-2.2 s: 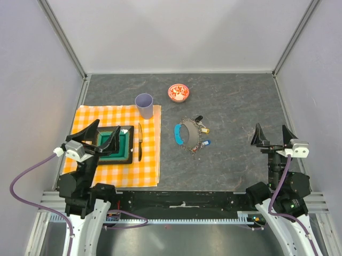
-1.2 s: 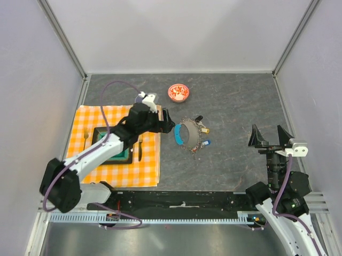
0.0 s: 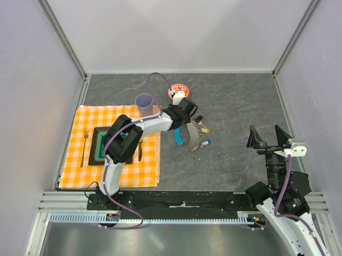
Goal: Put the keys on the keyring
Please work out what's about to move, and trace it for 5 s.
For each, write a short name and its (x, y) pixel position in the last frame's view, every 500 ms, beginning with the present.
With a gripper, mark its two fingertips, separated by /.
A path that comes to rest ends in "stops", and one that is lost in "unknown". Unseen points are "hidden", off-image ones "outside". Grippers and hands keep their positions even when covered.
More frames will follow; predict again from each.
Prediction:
large keyring with blue handle: (189, 135) (189, 135) (192, 142) (194, 149) (197, 155) (197, 155) (197, 155) (197, 155) (198, 156) (200, 157) (199, 159)
robot's left gripper: (177, 119)/(185, 118) (181, 119)/(186, 119) (183, 130)/(186, 130) (183, 141)/(189, 141) (180, 145)/(186, 147) (177, 141)/(182, 147) (182, 143)/(184, 147) (183, 144)/(184, 147) (185, 145)/(186, 147) (188, 149)/(188, 149) (185, 152)/(185, 152)

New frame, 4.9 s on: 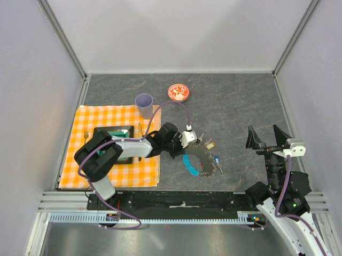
large keyring with blue handle: (200, 159) (198, 158) (195, 158) (194, 158) stops
robot's left gripper: (185, 152)/(185, 152) (183, 148)/(183, 148) (180, 149)/(180, 149) (179, 148)/(179, 148) (178, 147)/(178, 147) stops
robot's right gripper: (250, 125)/(273, 124) (237, 120)/(259, 117) (222, 122)/(242, 120) (239, 125)/(258, 128) (252, 134)/(260, 136) (250, 130)/(254, 131) (248, 132)/(252, 133) stops

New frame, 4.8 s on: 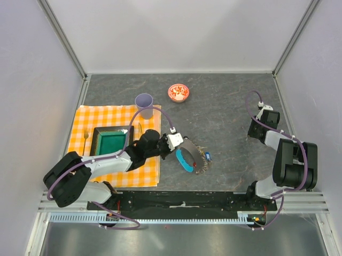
large keyring with blue handle: (192, 156) (192, 156) (190, 155) (187, 154) (187, 155) (188, 156) (188, 158) (188, 155) (188, 147) stops
small metal key: (247, 138) (246, 135) (231, 135) (215, 134) (204, 146) (192, 146) (190, 147) (192, 146) (198, 142) stops
robot's left gripper: (177, 146)/(177, 146) (177, 146)/(177, 146) (177, 142)/(177, 142) (180, 142)/(180, 142) (183, 144)/(183, 144) (187, 146)/(187, 146) (188, 147)/(188, 147) (188, 143)/(188, 143) (189, 134)/(189, 134) (189, 138)/(189, 138) (189, 140)/(189, 140)
robot's right gripper: (250, 132)/(250, 132) (247, 129)/(247, 129) (232, 122)/(232, 122) (217, 128)/(217, 128) (205, 143)/(205, 143) (198, 149)/(198, 149) (196, 147)/(196, 147) (196, 147)/(196, 147) (199, 143)/(199, 143) (198, 141)/(198, 141) (198, 138)/(198, 138)

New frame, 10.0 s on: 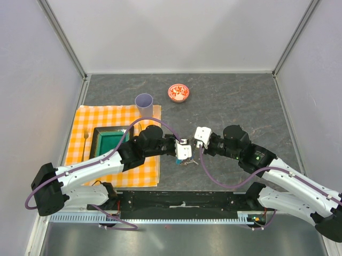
small metal key: (193, 142) (192, 143) (191, 145) (192, 145) (194, 147) (196, 149) (194, 148) stops

